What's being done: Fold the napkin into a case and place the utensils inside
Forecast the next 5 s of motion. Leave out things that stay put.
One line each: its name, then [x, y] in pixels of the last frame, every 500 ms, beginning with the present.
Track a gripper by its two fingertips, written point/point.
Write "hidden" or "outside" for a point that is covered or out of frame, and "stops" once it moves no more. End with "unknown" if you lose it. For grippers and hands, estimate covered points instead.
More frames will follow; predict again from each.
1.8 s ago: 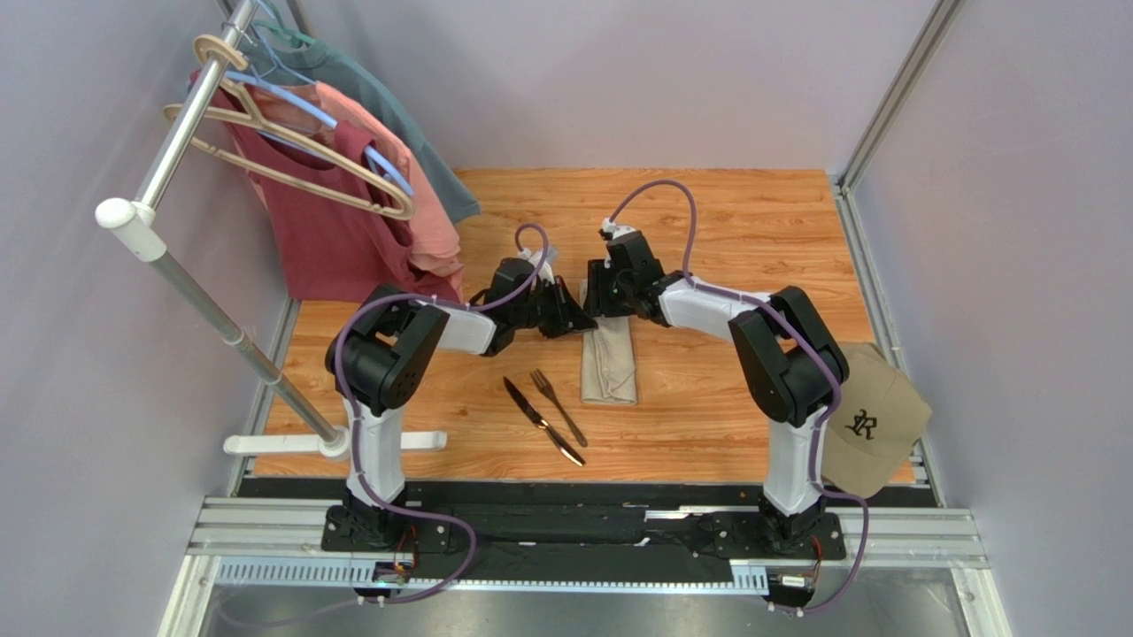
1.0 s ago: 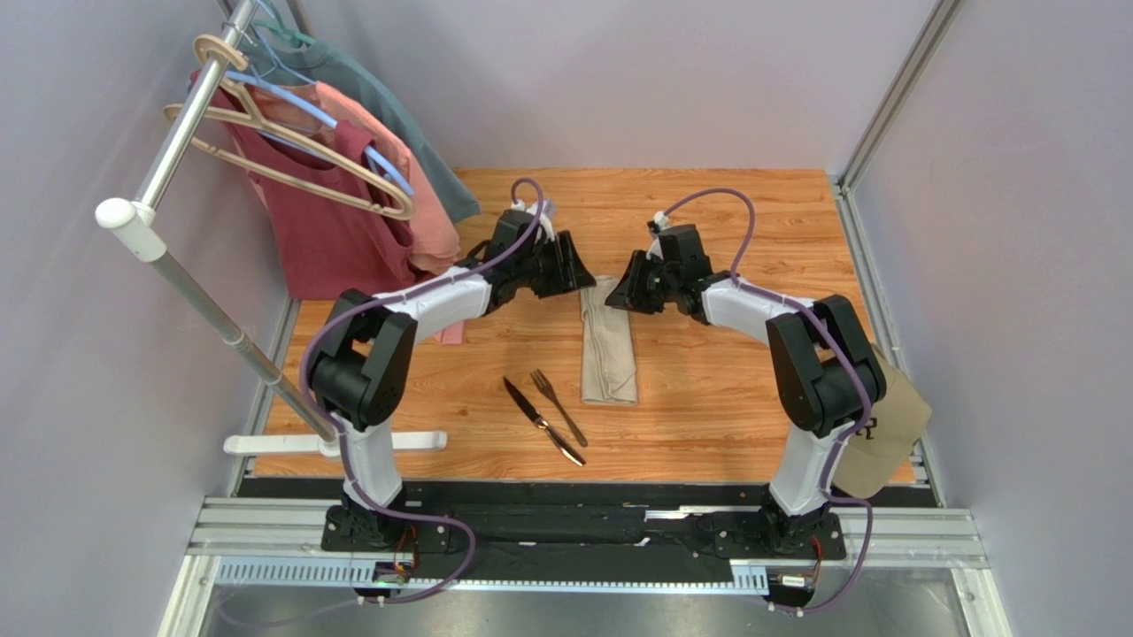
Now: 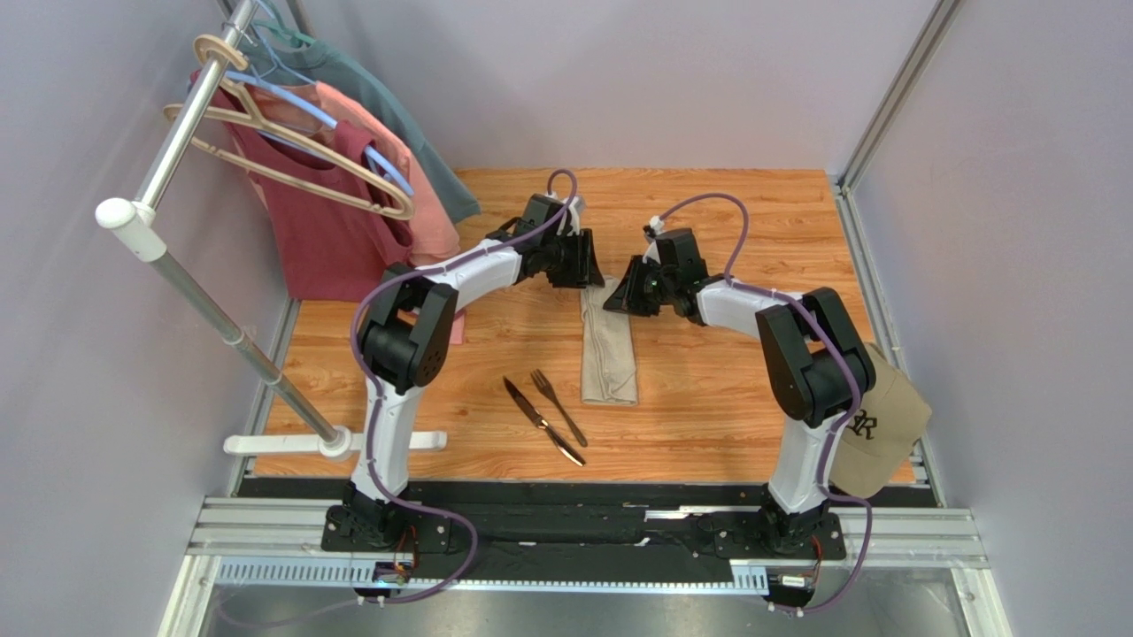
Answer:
robot's left gripper: [589, 285]/[604, 284] [602, 283]/[602, 283] [603, 305]/[603, 305] [604, 298]/[604, 298] [605, 296]/[605, 296] [604, 293]/[604, 293] [603, 295]/[603, 295] [604, 293]/[604, 293] [604, 294]/[604, 294] [590, 291]/[608, 274] [565, 303]/[573, 300]

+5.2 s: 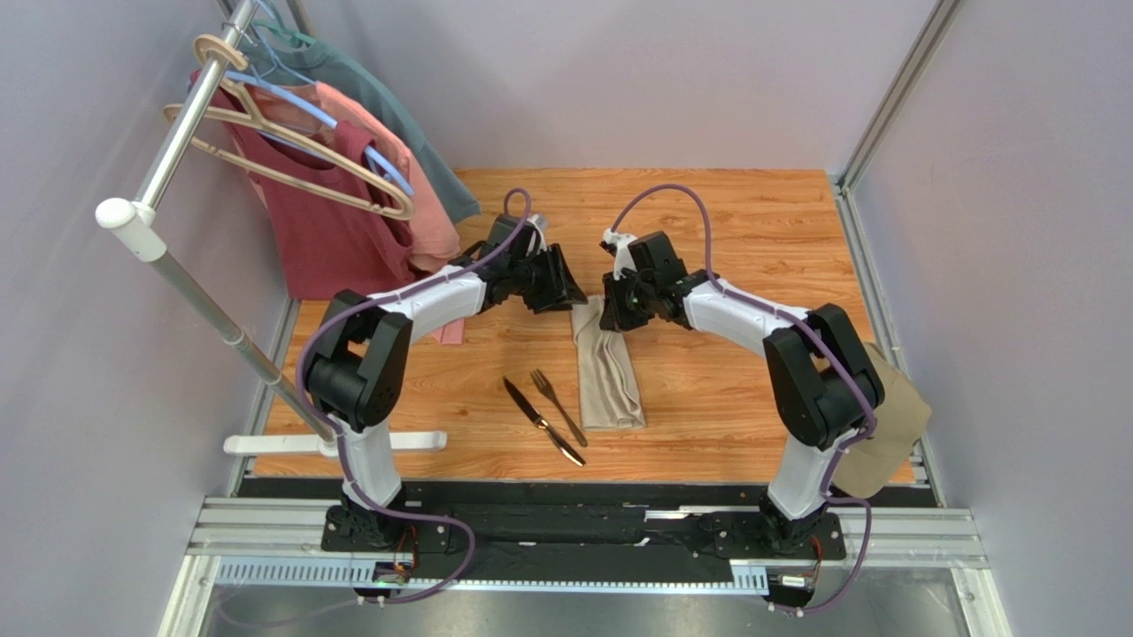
beige cloth napkin: [607, 364] [605, 364] [605, 366] [607, 344] [609, 342] [614, 341] [616, 352] stops
robot's left gripper: [570, 305]/[585, 299] [577, 310]/[606, 285] [600, 305]/[600, 305] [600, 279]/[600, 279] [597, 280]/[597, 280] [593, 286]/[593, 286] stops
robot's right gripper: [603, 325]/[603, 325] [595, 329]/[595, 329] [595, 328]/[596, 328] [598, 327]/[610, 326] [599, 363]/[599, 363] [609, 353]/[614, 353] [588, 309]/[608, 302] [585, 302]/[598, 295] [588, 310]/[597, 305] stops

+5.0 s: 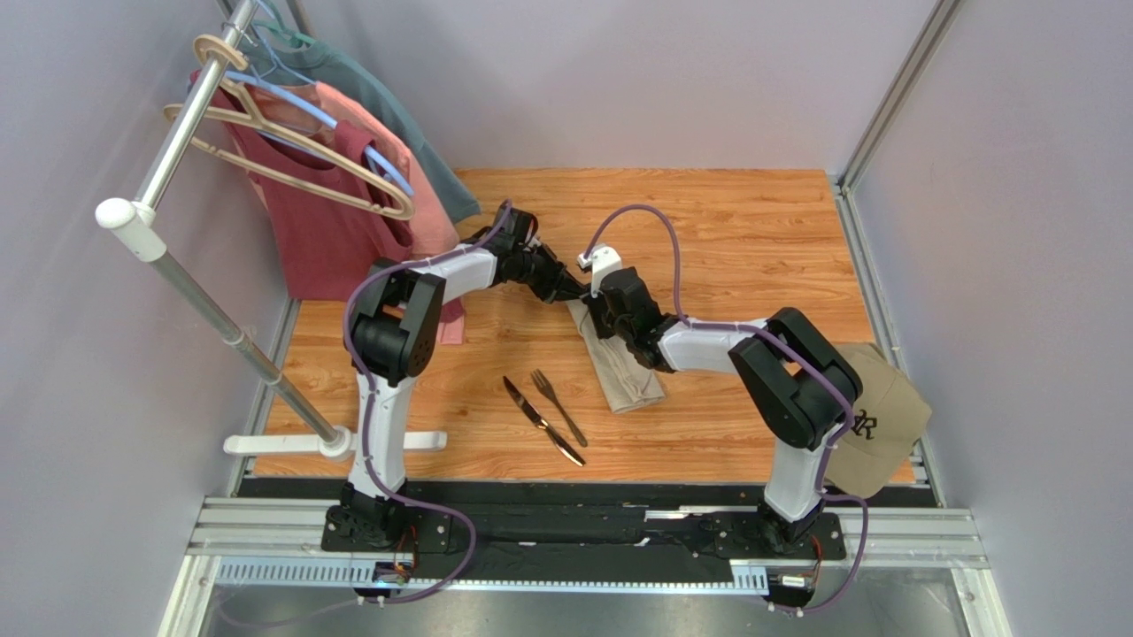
beige cloth napkin: [618, 356] [618, 358] [622, 360] [629, 367] [631, 369] [632, 371] [635, 372] [637, 374] [635, 376] [631, 377] [623, 379]
robot's left gripper: [591, 293]/[591, 293] [585, 300]/[593, 290] [554, 284]/[555, 284] [585, 320]/[588, 320] [586, 318]/[593, 319] [588, 323]/[598, 325] [593, 320]/[593, 320] [590, 317]/[590, 317] [593, 317]/[593, 317] [600, 314]/[600, 314] [591, 318]/[591, 318]
robot's right gripper: [593, 311]/[595, 311] [596, 316]/[596, 316] [602, 318]/[602, 318] [607, 324]/[607, 324] [608, 324]/[608, 324] [606, 325]/[606, 325] [611, 327]/[611, 327] [614, 332]/[614, 332] [611, 339]/[611, 339] [608, 337]/[608, 337] [599, 339]/[599, 339]

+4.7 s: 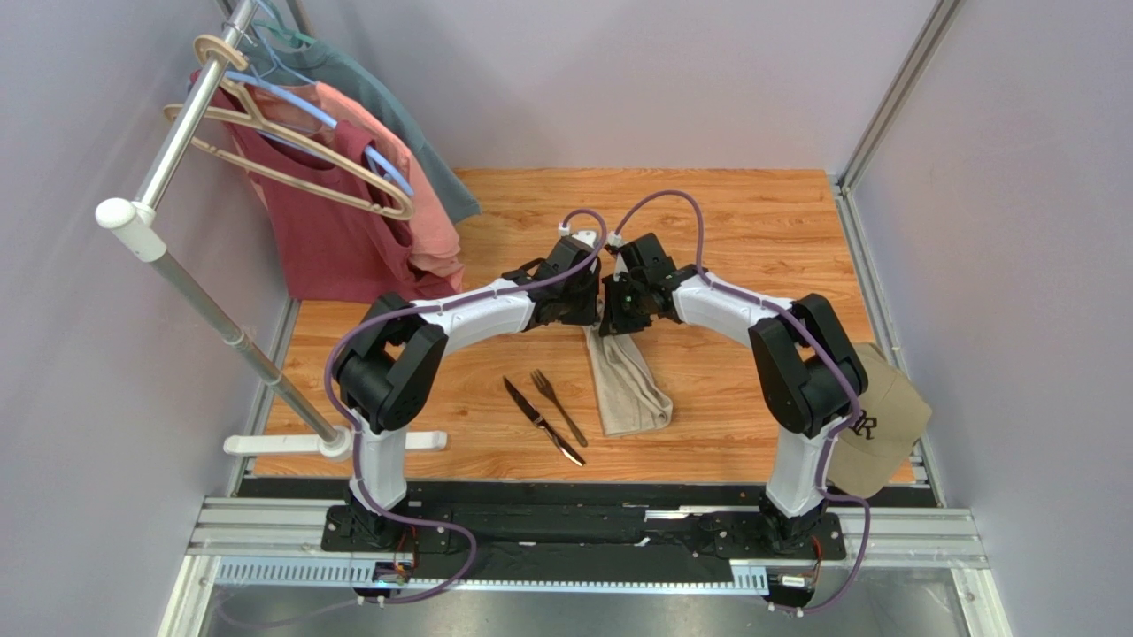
beige cloth napkin: [627, 377] [620, 380] [613, 383] [603, 385] [592, 384] [591, 372] [591, 363] [609, 357] [628, 357] stops
robot's left gripper: [597, 317]/[597, 317] [592, 318]/[592, 318] [596, 316]/[596, 316] [593, 316]/[593, 316] [593, 318]/[593, 318] [594, 314]/[600, 316] [564, 310]/[582, 312] [580, 337]/[585, 337] [591, 338]/[602, 338] [589, 301]/[599, 302] [600, 301]/[607, 302]

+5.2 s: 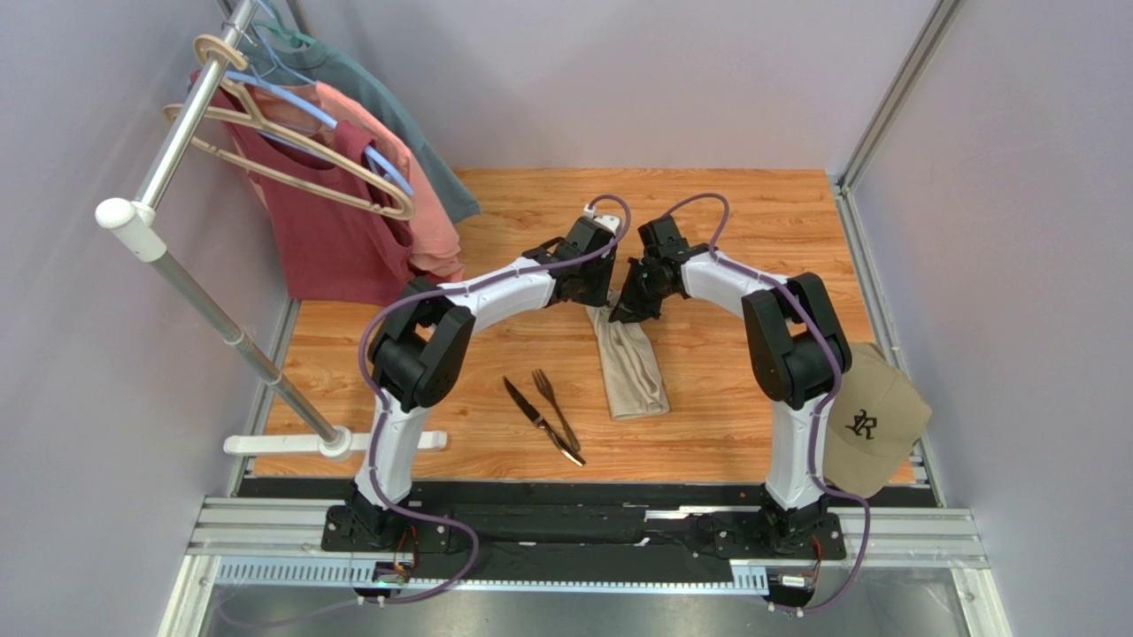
beige cloth napkin: [630, 357] [628, 366] [621, 368] [614, 371] [612, 374] stops
robot's left gripper: [604, 299]/[604, 299] [607, 311]/[607, 311] [607, 310]/[607, 310] [596, 310]/[596, 310] [599, 316]/[599, 316] [601, 316]/[601, 316] [600, 316]/[600, 316] [603, 318]/[603, 318] [605, 321]/[605, 321] [592, 324]/[608, 324] [575, 335]/[607, 337]
robot's right gripper: [612, 320]/[612, 320] [611, 326]/[611, 326] [603, 323]/[603, 323] [588, 326]/[598, 331] [595, 324]/[596, 325] [588, 334]/[588, 334] [593, 330]/[600, 335] [604, 323]/[604, 323] [591, 332]/[591, 332] [596, 328]/[596, 328] [607, 328]/[607, 328]

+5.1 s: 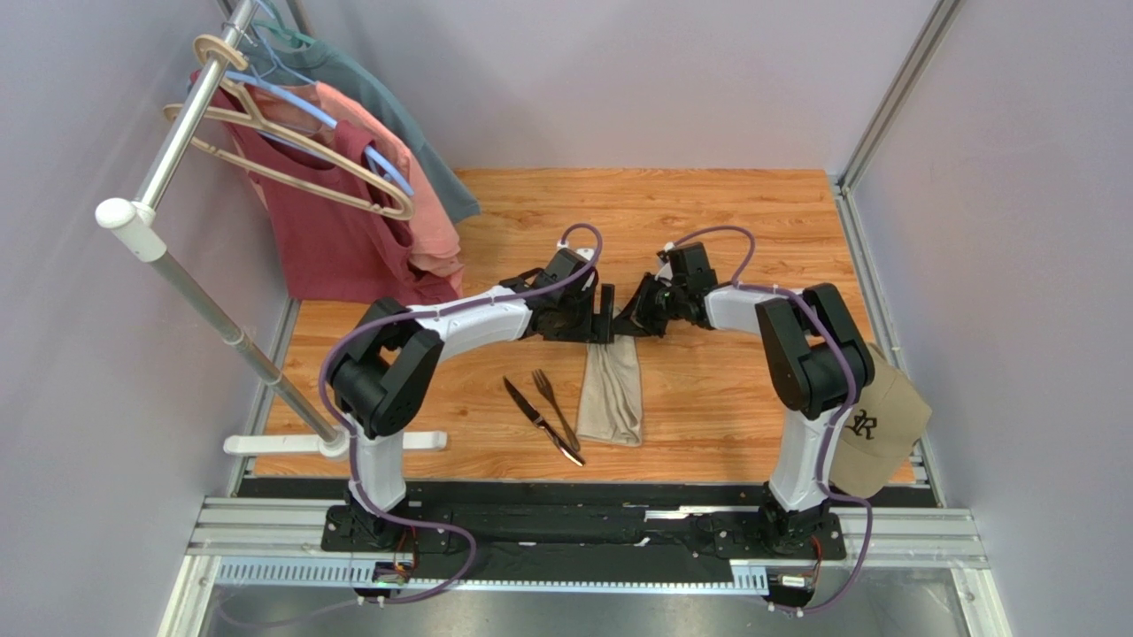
beige cloth napkin: [611, 382] [611, 378] [612, 373] [614, 368] stops
robot's left gripper: [575, 338]/[612, 339] [582, 344]/[610, 345] [600, 344]/[600, 344] [600, 339]/[600, 339] [603, 334]/[603, 334] [583, 345]/[584, 344] [596, 392]/[596, 392] [596, 391]/[596, 391] [602, 399]/[602, 399] [612, 405]/[612, 405] [614, 408]/[614, 408]
robot's right gripper: [610, 327]/[610, 327] [626, 313]/[626, 313] [634, 339]/[634, 339] [624, 354]/[624, 354] [624, 385]/[624, 385] [620, 375]/[643, 374] [619, 408]/[646, 398] [634, 411]/[651, 403] [643, 407]/[643, 407] [632, 402]/[632, 402] [614, 413]/[614, 412]

